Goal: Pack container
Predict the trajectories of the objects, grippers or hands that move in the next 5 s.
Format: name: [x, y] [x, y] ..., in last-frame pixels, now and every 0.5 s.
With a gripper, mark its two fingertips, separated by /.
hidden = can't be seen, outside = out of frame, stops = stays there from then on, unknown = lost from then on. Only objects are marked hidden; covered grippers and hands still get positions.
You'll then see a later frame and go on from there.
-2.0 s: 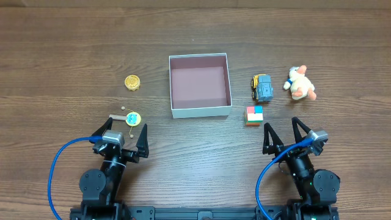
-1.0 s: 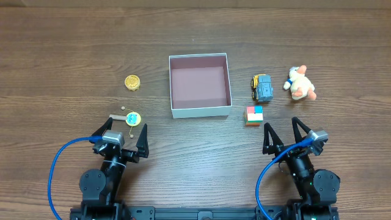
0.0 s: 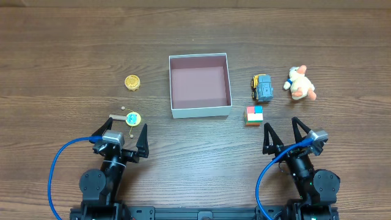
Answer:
robot's right gripper: [267, 125]/[293, 119] [267, 125]/[293, 119] [261, 132]/[285, 117] [271, 88]/[302, 82] [262, 73]/[292, 77] [258, 79]/[289, 78] [253, 81]/[283, 80] [253, 80]/[283, 79] [252, 85]/[280, 85] [253, 87]/[280, 87] [254, 88]/[280, 88]

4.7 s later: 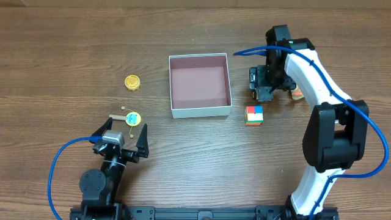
blue and yellow toy truck: [262, 87] [263, 88] [264, 88] [266, 86] [253, 77] [213, 71] [200, 68] [206, 73] [207, 78] [208, 81] [208, 81]
robot's right gripper: [254, 87]/[280, 87] [254, 89]/[279, 89] [257, 89]/[276, 89] [260, 89]/[274, 89] [259, 70]/[274, 70] [199, 77]/[214, 73] [195, 70]/[210, 68] [201, 75]/[216, 73] [203, 79]/[218, 78] [205, 79]/[224, 77] [215, 38]/[249, 38]

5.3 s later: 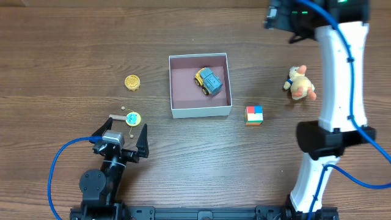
plush duck: [300, 83] [300, 83] [300, 83] [300, 83] [300, 83] [299, 83] [302, 72] [266, 54] [211, 61] [204, 73] [204, 84]
robot's right gripper: [271, 21]/[306, 29] [293, 74]/[323, 82] [288, 83]/[317, 88] [286, 84]/[314, 87] [288, 86]/[311, 89] [290, 90]/[308, 92] [298, 88]/[307, 89] [275, 52]/[284, 52] [212, 71]/[221, 68] [198, 87]/[212, 82] [192, 86]/[214, 78]

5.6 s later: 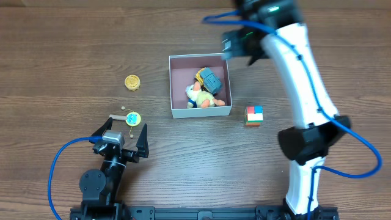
robot's right gripper: [231, 54]/[264, 53] [258, 75]/[290, 79] [266, 101]/[299, 104] [258, 113]/[288, 114] [249, 113]/[279, 111] [246, 115]/[275, 113] [245, 121]/[273, 119] [245, 117]/[271, 115] [243, 115]/[269, 113] [245, 116]/[267, 114] [247, 116]/[265, 115]

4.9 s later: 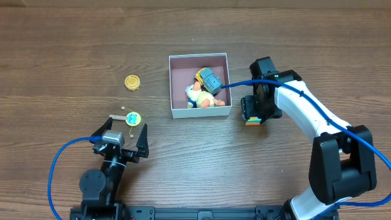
multicolored puzzle cube: [254, 116] [254, 116] [254, 116] [255, 110] [251, 72] [206, 66] [190, 69] [181, 72] stops
robot's right gripper: [247, 116]/[265, 115] [248, 116]/[264, 115] [249, 116]/[263, 115] [250, 109]/[264, 108] [246, 70]/[262, 69] [197, 64]/[212, 61] [187, 70]/[202, 67] [185, 69]/[202, 66] [224, 49]/[257, 50] [287, 59]/[318, 69] [305, 71]/[335, 84]

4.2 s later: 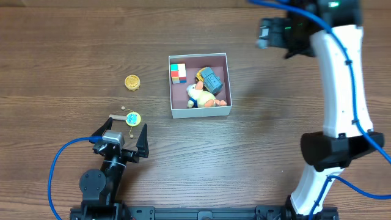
robot's left gripper: [113, 120]/[145, 125] [113, 120]/[145, 125] [113, 120]/[145, 125] [113, 119]/[145, 125] [121, 119]/[153, 132] [113, 112]/[146, 119] [110, 95]/[142, 94] [108, 108]/[138, 104] [111, 90]/[140, 85] [106, 69]/[135, 65] [111, 80]/[139, 78]
robot's right gripper: [262, 42]/[296, 48] [296, 69]/[326, 80] [305, 69]/[334, 82] [306, 59]/[335, 72] stops

